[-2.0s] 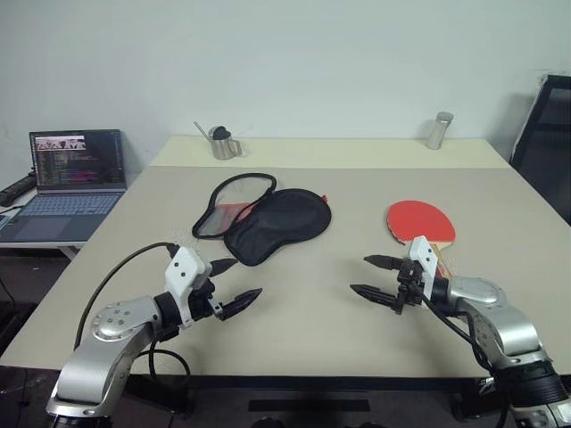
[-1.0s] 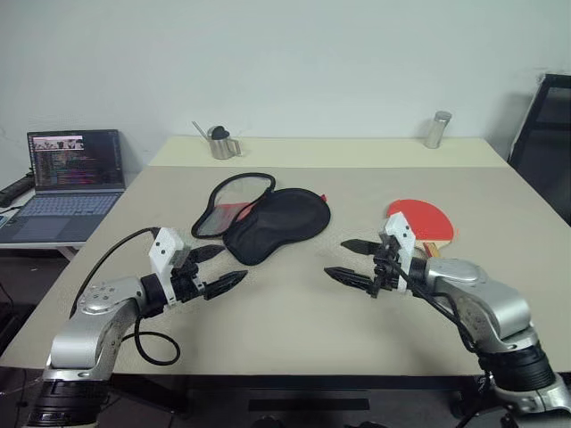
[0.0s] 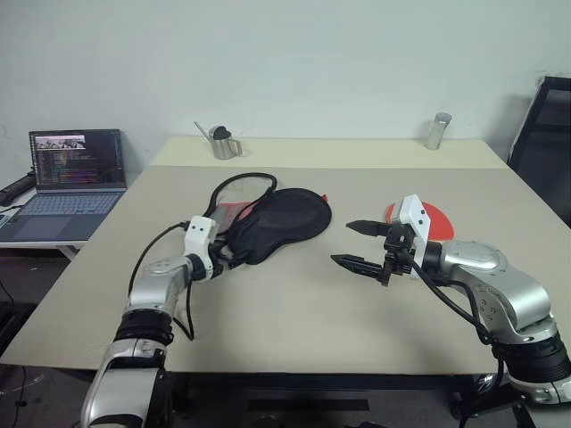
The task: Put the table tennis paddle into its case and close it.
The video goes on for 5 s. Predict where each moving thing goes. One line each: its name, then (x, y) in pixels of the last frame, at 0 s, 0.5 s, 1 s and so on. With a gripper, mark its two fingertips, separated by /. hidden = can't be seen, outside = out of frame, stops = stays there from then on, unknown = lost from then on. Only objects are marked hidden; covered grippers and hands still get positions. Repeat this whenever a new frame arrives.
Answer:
red and black paddle case: (261, 218) (268, 219) (296, 230) (291, 229) (291, 230) (290, 230) (289, 230) (294, 234) (302, 241) (303, 239) (306, 237)
left gripper: (230, 241)/(251, 253) (249, 249)/(258, 252) (295, 262)/(302, 265) (304, 276)/(310, 279) (277, 302)/(295, 327) (244, 245)/(262, 270) (234, 235)/(253, 260) (237, 234)/(256, 259) (243, 232)/(261, 258) (249, 230)/(267, 256) (252, 226)/(270, 253)
right gripper: (345, 225)/(330, 257) (347, 222)/(331, 254) (360, 216)/(342, 248) (362, 218)/(344, 248) (362, 235)/(342, 256) (342, 253)/(320, 262) (322, 258)/(302, 265) (338, 261)/(328, 265) (359, 262)/(354, 265) (361, 255)/(356, 259) (369, 249)/(364, 251)

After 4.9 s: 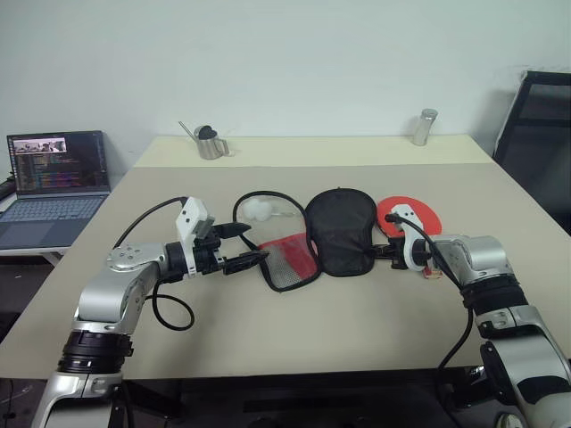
red table tennis paddle: (411, 226) (411, 226) (411, 226) (411, 226) (417, 223) (426, 218) (391, 195) (344, 198) (332, 214) (334, 220) (334, 222)
right gripper: (368, 249)/(364, 251) (371, 248)/(365, 251) (398, 245)/(384, 251) (424, 243)/(403, 251) (431, 242)/(412, 248) (438, 238)/(425, 242) (402, 221)/(393, 223) (355, 225)/(346, 227) (343, 240)/(335, 241) (348, 239)/(333, 240) (339, 224)/(317, 226)

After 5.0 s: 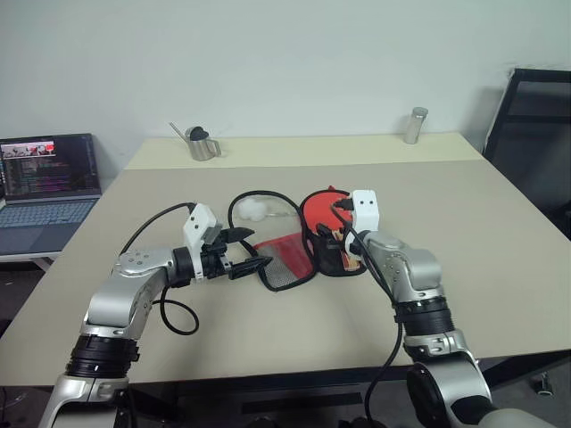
red table tennis paddle: (334, 222) (334, 222) (337, 222) (339, 222) (338, 222) (335, 222) (335, 222) (335, 222) (329, 223) (320, 239) (311, 255)
red and black paddle case: (301, 236) (297, 236) (301, 236) (307, 231) (330, 228) (334, 228) (334, 228) (334, 228) (328, 228) (320, 246) (312, 264)
left gripper: (255, 232)/(273, 259) (225, 235)/(248, 256) (223, 240)/(244, 257) (250, 220)/(270, 241) (314, 196)/(334, 219) (301, 190)/(321, 213) (241, 200)/(261, 222) (239, 201)/(261, 222) (243, 202)/(264, 223) (244, 228)/(261, 254) (246, 255)/(257, 285)
right gripper: (339, 224)/(317, 226) (362, 202)/(338, 224) (361, 201)/(341, 228) (378, 201)/(358, 229) (396, 209)/(374, 235) (402, 211)/(379, 232) (390, 221)/(367, 234) (373, 229)/(350, 236) (365, 231)/(344, 236) (350, 250)/(335, 255) (335, 270)/(326, 274)

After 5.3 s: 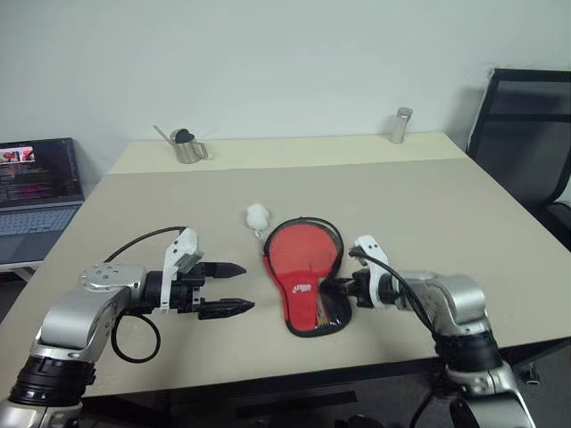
red table tennis paddle: (305, 265) (308, 282) (310, 286) stops
red and black paddle case: (307, 275) (310, 295) (311, 300) stops
white plush zipper charm: (258, 217) (255, 228) (259, 229) (259, 229) (260, 228) (265, 227) (266, 226) (267, 226) (269, 225) (275, 216) (280, 208)
left gripper: (247, 271)/(255, 304) (251, 270)/(258, 305) (252, 269)/(259, 305) (249, 273)/(258, 308) (230, 229)/(251, 254) (237, 209)/(262, 225) (248, 214)/(268, 225) (258, 222)/(272, 230) (265, 226)/(275, 231) (271, 217)/(280, 222) (276, 209)/(284, 214)
right gripper: (327, 282)/(320, 285) (330, 303)/(324, 307) (332, 308)/(325, 312) (346, 294)/(325, 309) (322, 265)/(299, 289) (313, 259)/(290, 284) (311, 258)/(289, 284) (310, 257)/(287, 282) (310, 258)/(287, 281) (314, 261)/(293, 284) (319, 265)/(299, 287)

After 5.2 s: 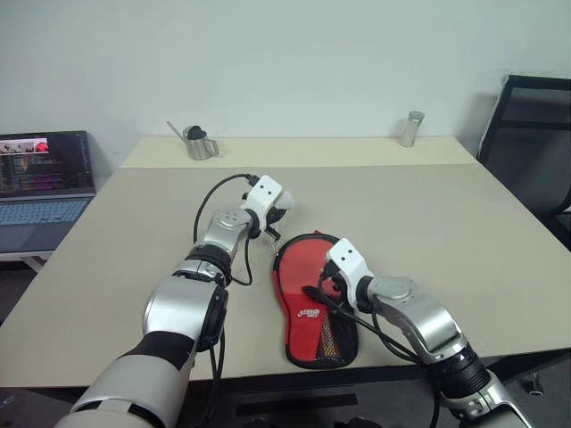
red table tennis paddle: (314, 286) (314, 286) (316, 287) (318, 287) (322, 289) (320, 291) (318, 290) (317, 290) (316, 289) (312, 291) (304, 298)
red and black paddle case: (315, 300) (315, 300) (316, 300) (318, 300) (322, 301) (320, 302) (318, 300) (317, 300) (316, 300) (312, 302) (305, 310)
white plush zipper charm: (283, 204) (301, 208) hidden hidden hidden hidden (340, 231) (340, 231) (338, 230) (333, 231) (323, 234)
left gripper: (278, 205)/(286, 210) (296, 209)/(303, 215) (306, 211)/(312, 217) (317, 213)/(321, 219) (337, 220)/(339, 229) (328, 215)/(334, 238) (296, 207)/(312, 235) (250, 223)/(265, 251) (244, 228)/(260, 256) (240, 231)/(257, 259) (240, 235)/(256, 263)
right gripper: (321, 267)/(302, 288) (324, 271)/(304, 292) (325, 274)/(305, 297) (324, 276)/(304, 299) (324, 276)/(304, 299) (323, 276)/(303, 299) (329, 268)/(307, 292) (346, 235)/(324, 253) (347, 244)/(329, 254) (340, 247)/(332, 252) (329, 252)/(323, 256)

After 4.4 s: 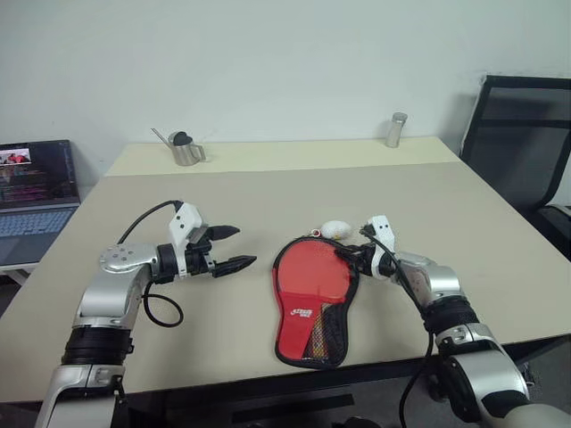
red table tennis paddle: (314, 289) (305, 298) (298, 300) (292, 299) (289, 300) (292, 301) (296, 302) stops
red and black paddle case: (314, 300) (306, 309) (299, 311) (293, 310) (290, 311) (293, 314) (297, 316) stops
white plush zipper charm: (335, 230) (325, 234) (315, 234) (309, 234) (306, 234) (310, 235) (314, 235) (314, 235) (314, 235) (314, 232) (313, 229)
left gripper: (240, 230)/(257, 258) (240, 235)/(256, 263) (242, 235)/(258, 265) (242, 235)/(258, 264) (244, 236)/(260, 265) (247, 239)/(262, 267) (264, 252)/(278, 283) (280, 260)/(293, 291) (284, 261)/(298, 292) (287, 262)/(301, 292) (298, 256)/(310, 287)
right gripper: (342, 246)/(334, 251) (331, 252)/(325, 256) (322, 252)/(317, 256) (317, 252)/(311, 255) (313, 250)/(302, 257) (319, 250)/(302, 263) (339, 236)/(319, 254) (342, 215)/(330, 243) (324, 211)/(319, 245) (311, 219)/(309, 243) (308, 227)/(308, 238)

